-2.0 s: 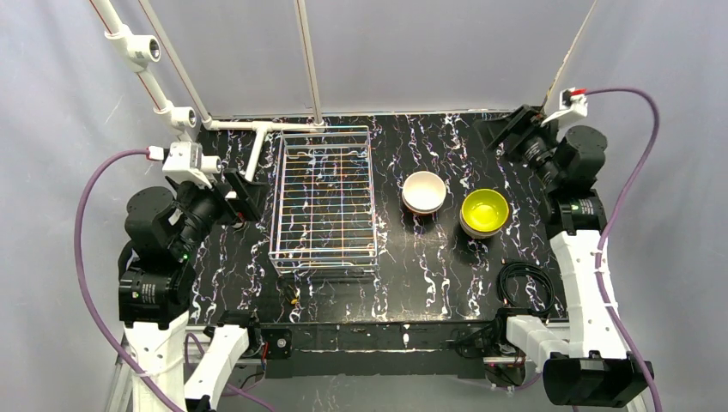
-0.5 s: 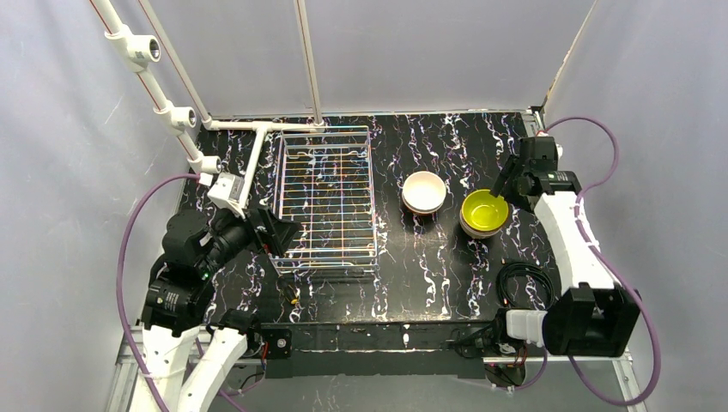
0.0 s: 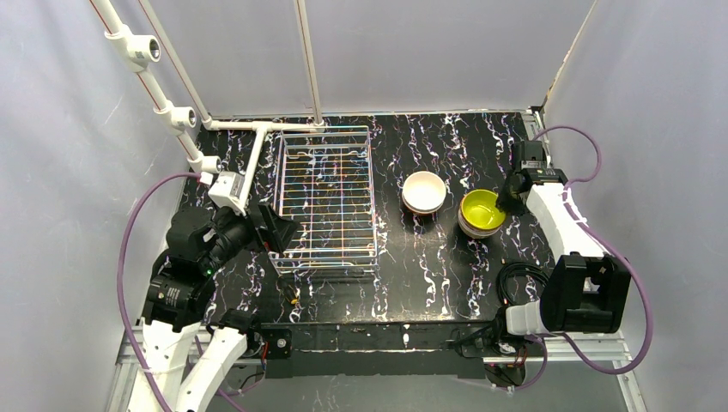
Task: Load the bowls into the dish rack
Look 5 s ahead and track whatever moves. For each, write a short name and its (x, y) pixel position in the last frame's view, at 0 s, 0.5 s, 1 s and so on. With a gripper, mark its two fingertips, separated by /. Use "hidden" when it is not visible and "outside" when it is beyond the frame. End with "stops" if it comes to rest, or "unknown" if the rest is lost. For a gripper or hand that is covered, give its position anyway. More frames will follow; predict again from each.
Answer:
yellow-green bowl: (483, 211) (483, 211) (485, 212) (483, 212) (478, 215) (481, 201) (442, 153) (368, 152) (341, 142) (324, 147) (330, 147)
robot's left gripper: (271, 218)/(300, 223) (273, 225)/(302, 228) (281, 221)/(307, 223) (283, 227)/(309, 230) (284, 228)/(309, 230) (283, 228)/(309, 230) (262, 228)/(292, 226) (257, 242)/(287, 235) (252, 253)/(282, 242) stops
robot's right gripper: (502, 209)/(507, 211) (494, 202)/(515, 213) (450, 200)/(471, 206) (450, 208)/(464, 211) (457, 202)/(459, 202) (468, 188)/(469, 188) (439, 143)/(439, 143) (365, 145)/(365, 145) (336, 134)/(336, 135) (320, 139)/(320, 139) (326, 140)/(326, 140)

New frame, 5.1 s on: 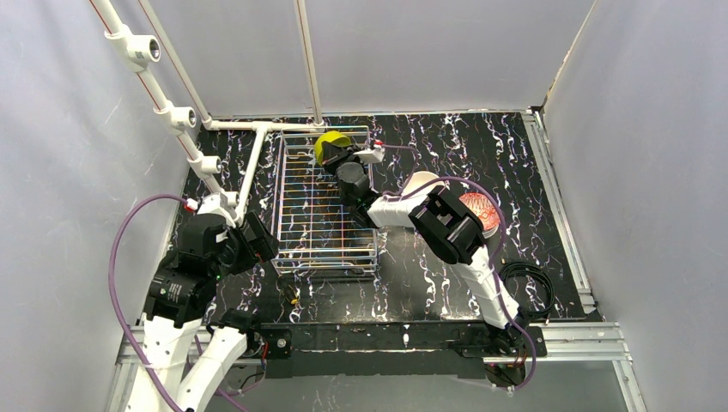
yellow-green bowl: (332, 147) (329, 150) (324, 155) (324, 169) (326, 182) (326, 183) (321, 178) (313, 169) (308, 164) stops
robot's left gripper: (248, 255)/(279, 242) (248, 257)/(280, 244) (249, 256)/(280, 243) (266, 247)/(295, 236) (291, 227)/(317, 220) (304, 192)/(334, 191) (310, 189)/(340, 187) (294, 184)/(319, 180) (302, 176)/(324, 173) (320, 173)/(347, 172) (321, 211)/(354, 216)
robot's right gripper: (327, 141)/(327, 141) (329, 146)/(329, 146) (332, 153)/(338, 161) (343, 146)/(353, 158) (350, 156)/(367, 166) (372, 175)/(389, 182) (400, 170)/(417, 179) (398, 172)/(415, 181) (397, 176)/(414, 184) (409, 178)/(429, 183) (401, 183)/(419, 184)

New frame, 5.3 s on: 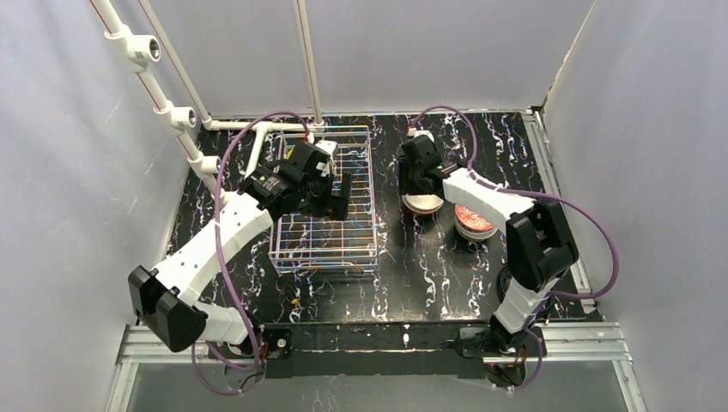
beige bowl: (423, 191) (422, 191) (421, 192) (421, 197) (413, 185) (373, 179) (325, 186) (310, 199) (312, 197) (317, 196) (324, 197)
robot's left gripper: (314, 208)/(347, 213) (294, 211)/(328, 214) (291, 212)/(326, 216) (290, 212)/(325, 215) (289, 212)/(324, 215) (286, 212)/(321, 214) (269, 217)/(305, 216) stops
robot's right gripper: (401, 189)/(416, 188) (398, 192)/(406, 192) (404, 188)/(404, 188) (416, 183)/(416, 183) (410, 170)/(410, 170) (375, 159)/(375, 159) (321, 169)/(321, 169) (309, 181)/(309, 181) (318, 180)/(318, 180) (328, 180)/(328, 180) (340, 183)/(340, 183)

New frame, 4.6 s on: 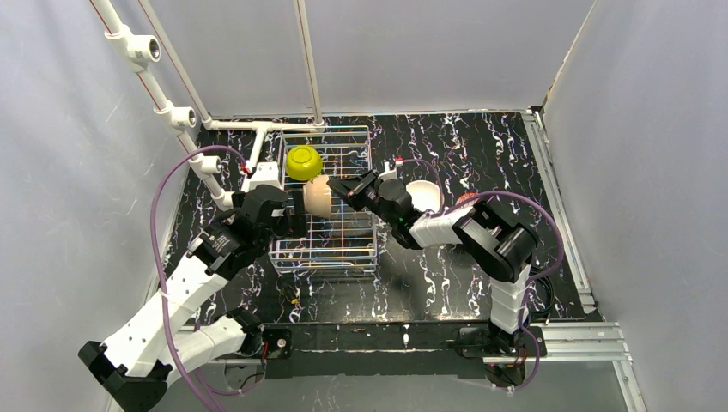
beige bowl: (318, 196) (326, 197) (330, 197) (332, 197) (328, 207) (328, 207) (327, 207) (325, 205) hidden hidden hidden
robot's left gripper: (266, 219)/(302, 217) (268, 220)/(304, 217) (267, 222)/(304, 219) (267, 222)/(304, 219) (268, 222)/(304, 219) (260, 221)/(296, 216) (258, 238)/(292, 229) (264, 255)/(297, 243) (258, 258)/(289, 242) (256, 253)/(287, 237) (253, 248)/(285, 233)
robot's right gripper: (331, 181)/(331, 181) (342, 182)/(342, 182) (346, 181)/(346, 181) (351, 183)/(353, 185) (353, 186)/(359, 191) (323, 171)/(352, 172) (311, 205)/(343, 199) (314, 203)/(343, 198) (333, 183)/(358, 181) (335, 167)/(359, 166) (333, 164)/(359, 163)

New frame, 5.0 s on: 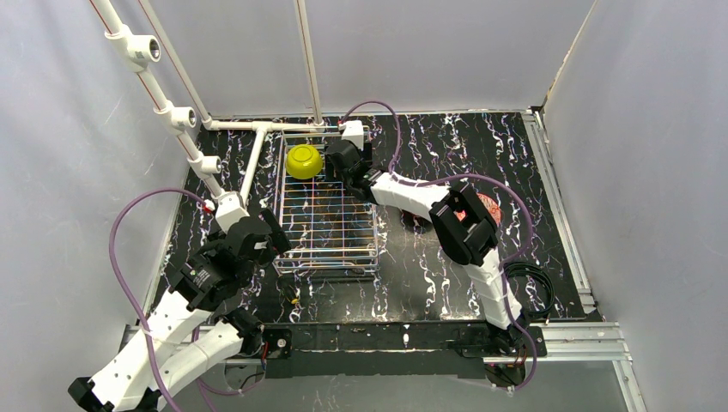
orange bowl with white interior: (422, 198) (422, 198) (422, 198) (422, 199) (423, 201) (425, 198) (389, 187) (323, 188) (302, 192) (303, 181) (303, 168)
robot's left gripper: (252, 248)/(285, 233) (250, 243)/(283, 229) (245, 236)/(279, 224) (264, 207)/(299, 210) (281, 216)/(313, 220) (282, 216)/(313, 219) (268, 221)/(299, 218) (241, 231)/(273, 218) (229, 236)/(261, 220) (201, 239)/(231, 218) (207, 231)/(239, 213)
robot's right gripper: (333, 164)/(359, 163) (329, 160)/(357, 159) (370, 144)/(398, 147) (394, 198)/(418, 198) (403, 208)/(409, 207) (404, 196)/(405, 196) (385, 167)/(386, 167) (307, 190)/(308, 190) (292, 184)/(292, 184) (296, 173)/(297, 173) (297, 159)/(298, 159)

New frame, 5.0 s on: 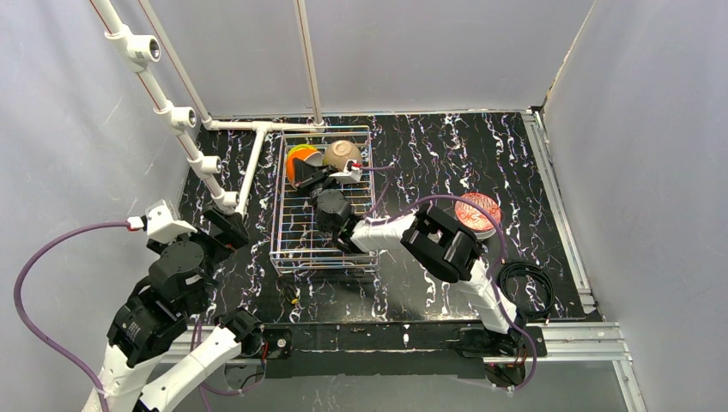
orange bowl with white interior: (303, 167) (303, 177) (299, 190) (294, 203) (298, 208) (307, 209) (308, 209) (298, 213) stops
robot's left gripper: (207, 231)/(240, 213) (210, 230)/(243, 213) (210, 229)/(244, 213) (211, 227)/(245, 211) (213, 229)/(247, 212) (214, 229)/(247, 212) (220, 228)/(254, 213) (250, 238)/(282, 225) (261, 241)/(293, 228) stops
robot's right gripper: (297, 159)/(298, 159) (298, 166)/(298, 167) (292, 162)/(293, 163) (285, 189)/(286, 190) (288, 198)/(289, 199) (298, 200)/(301, 204) (299, 198)/(300, 201) (296, 199)/(297, 201) (296, 203)/(297, 205) (295, 201)/(296, 202) (300, 197)/(301, 198)

